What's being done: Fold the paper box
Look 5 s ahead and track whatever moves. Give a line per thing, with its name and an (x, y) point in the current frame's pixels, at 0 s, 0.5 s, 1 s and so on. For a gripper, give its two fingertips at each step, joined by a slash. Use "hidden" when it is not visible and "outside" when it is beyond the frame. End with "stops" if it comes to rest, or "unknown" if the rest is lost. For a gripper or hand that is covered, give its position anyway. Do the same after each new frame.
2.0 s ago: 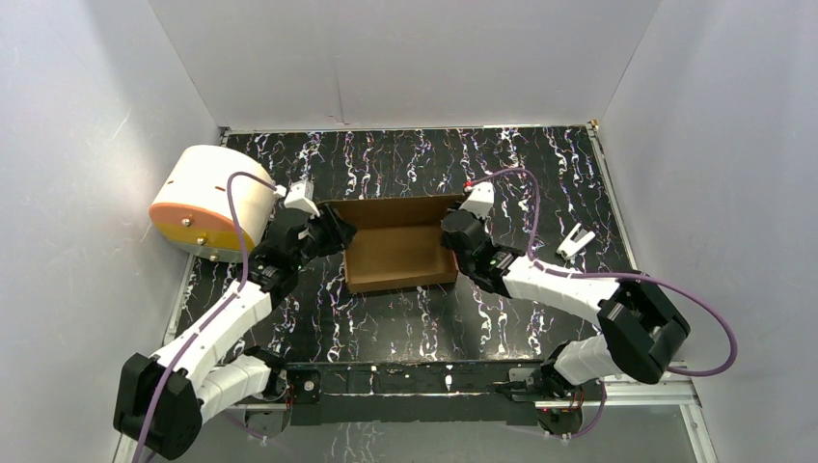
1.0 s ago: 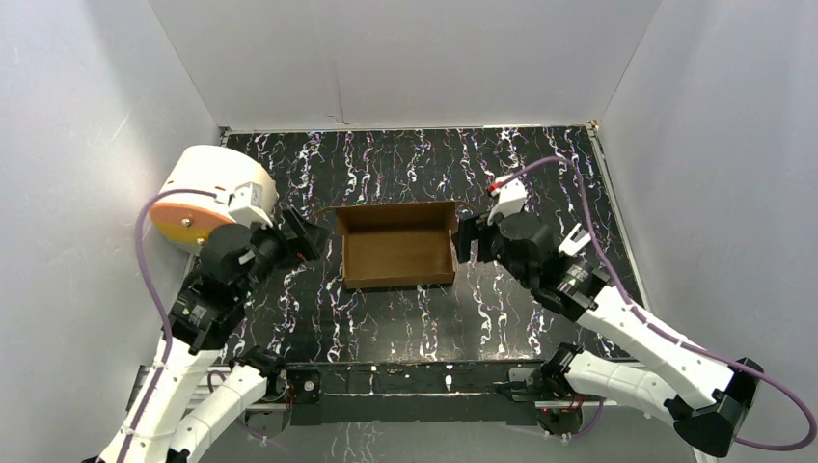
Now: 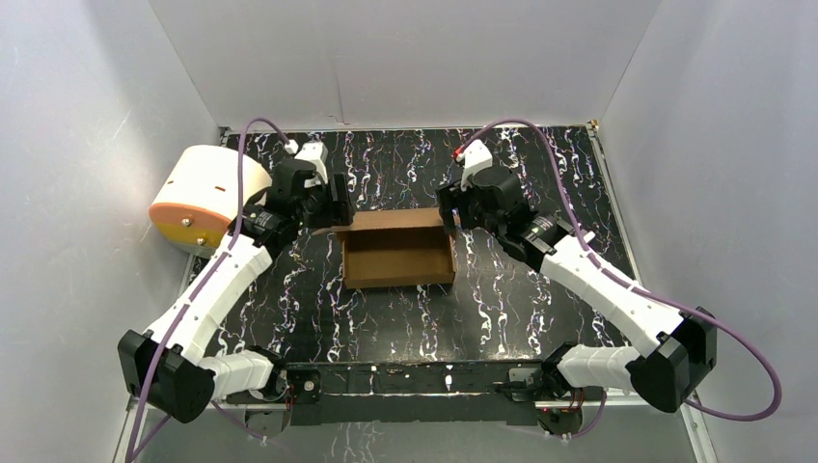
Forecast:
robot's left gripper: (324, 211)/(352, 210) (329, 254)/(354, 251) (331, 278)/(353, 272) (333, 283)/(354, 276) (332, 281)/(355, 274) (342, 270)/(364, 263) (320, 238)/(353, 230) (277, 218)/(317, 214) (262, 225)/(303, 219) stops
robot's right gripper: (441, 210)/(472, 197) (447, 249)/(472, 240) (449, 270)/(471, 263) (448, 275)/(467, 269) (447, 274)/(467, 268) (446, 271)/(465, 264) (433, 264)/(454, 246) (411, 307)/(418, 274) (401, 301)/(399, 275) (400, 298)/(397, 276) (400, 286)/(399, 278)

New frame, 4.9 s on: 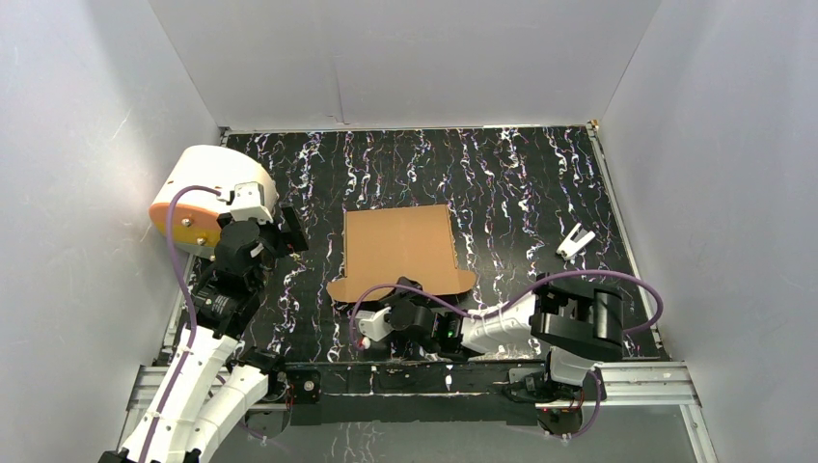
robot's left gripper: (260, 225)/(300, 219) (260, 224)/(300, 218) (263, 219)/(303, 215) (277, 217)/(316, 218) (290, 226)/(327, 228) (297, 223)/(334, 227) (303, 215)/(337, 221) (314, 217)/(339, 223) (327, 223)/(339, 225) (333, 225)/(345, 224) (335, 222)/(345, 221)
robot's right gripper: (401, 288)/(400, 278) (397, 275)/(397, 275) (394, 252)/(394, 252) (402, 227)/(402, 227) (396, 226)/(395, 220) (407, 221)/(412, 198) (452, 221)/(466, 200) (464, 222)/(472, 213) (463, 221)/(466, 219) stops

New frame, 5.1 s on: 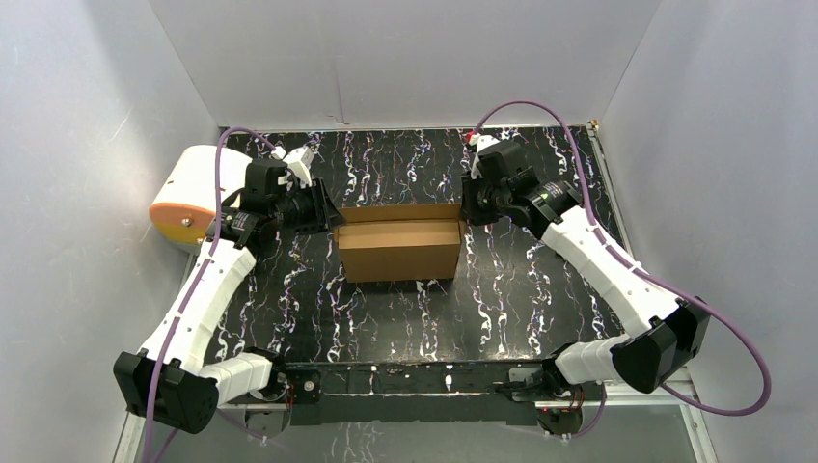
robot's left gripper: (336, 222)/(345, 220) (336, 222)/(345, 221) (336, 222)/(345, 221) (336, 223)/(344, 222) (335, 225)/(342, 224) (333, 228)/(338, 227) (334, 228)/(339, 227) (334, 233)/(339, 232) (323, 247)/(343, 243) (306, 229)/(334, 218) (314, 220)/(333, 212)

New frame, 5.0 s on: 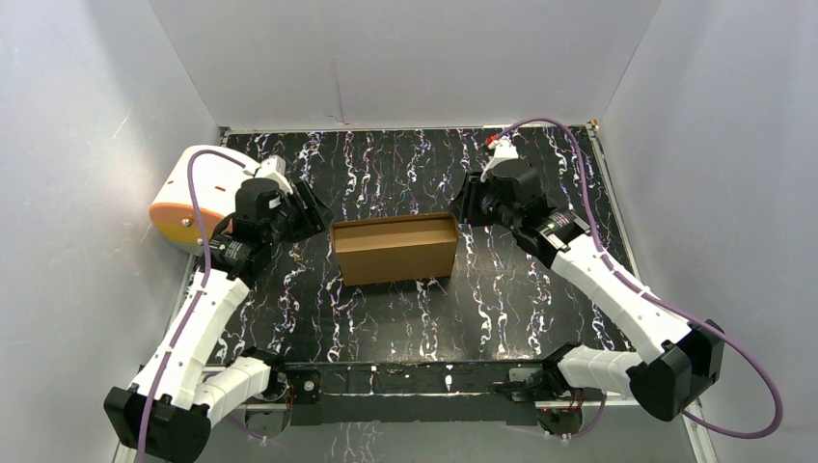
robot's left gripper: (315, 220)/(333, 213) (325, 239)/(340, 233) (325, 250)/(342, 242) (337, 246)/(349, 237) (339, 239)/(354, 230) (327, 249)/(347, 234) (332, 243)/(346, 230) (337, 245)/(343, 237) stops
robot's right gripper: (449, 206)/(460, 206) (447, 220)/(458, 219) (447, 226)/(459, 224) (446, 227)/(457, 226) (451, 227)/(464, 226) (451, 230)/(467, 230) (458, 227)/(468, 228) (459, 230)/(463, 230) stops

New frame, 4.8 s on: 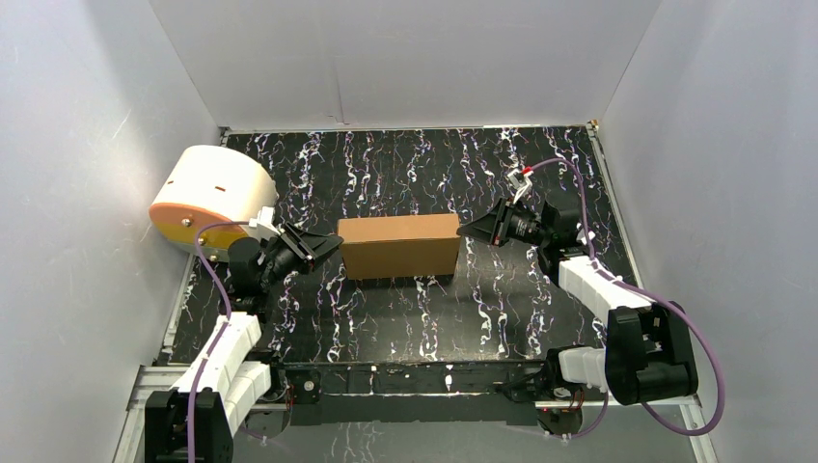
brown cardboard box: (400, 247) (400, 247) (400, 247) (400, 247) (400, 247) (401, 247) (406, 235) (413, 225) (412, 242) (410, 248) (409, 251)
robot's left gripper: (338, 247)/(341, 241) (338, 245)/(340, 239) (319, 229)/(335, 217) (331, 206)/(360, 211) (378, 211)/(401, 240) (393, 216)/(406, 248) (406, 214)/(413, 239) (411, 210)/(418, 236) (413, 242)/(420, 270) (409, 261)/(420, 296) (364, 216)/(396, 234)
robot's right gripper: (459, 230)/(462, 230) (459, 230)/(461, 230) (459, 222)/(465, 223) (470, 214)/(489, 206) (492, 217)/(521, 205) (492, 225)/(522, 213) (495, 226)/(527, 213) (504, 231)/(538, 218) (507, 237)/(542, 225) (512, 234)/(548, 225) (515, 233)/(552, 224)

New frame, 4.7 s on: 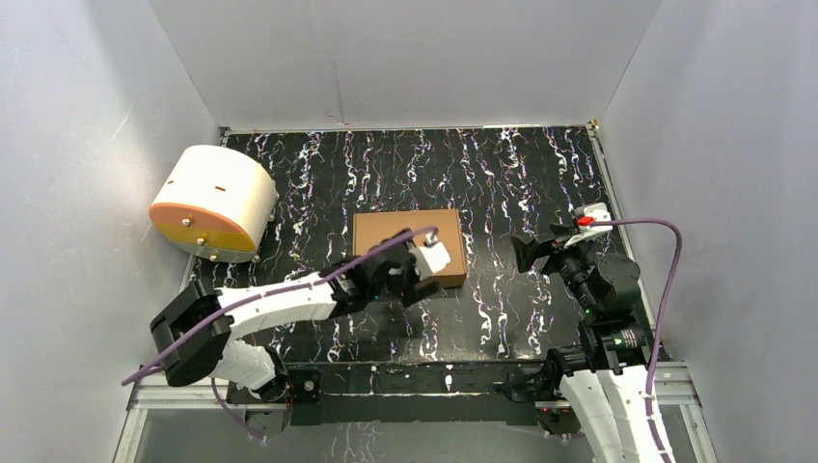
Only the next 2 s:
robot's left gripper: (405, 248)/(423, 282) (325, 211)/(361, 214) (276, 223)/(314, 221) (247, 241)/(286, 235) (248, 241)/(288, 233)
robot's right gripper: (513, 233)/(550, 224) (518, 232)/(556, 224) (527, 230)/(567, 223) stops

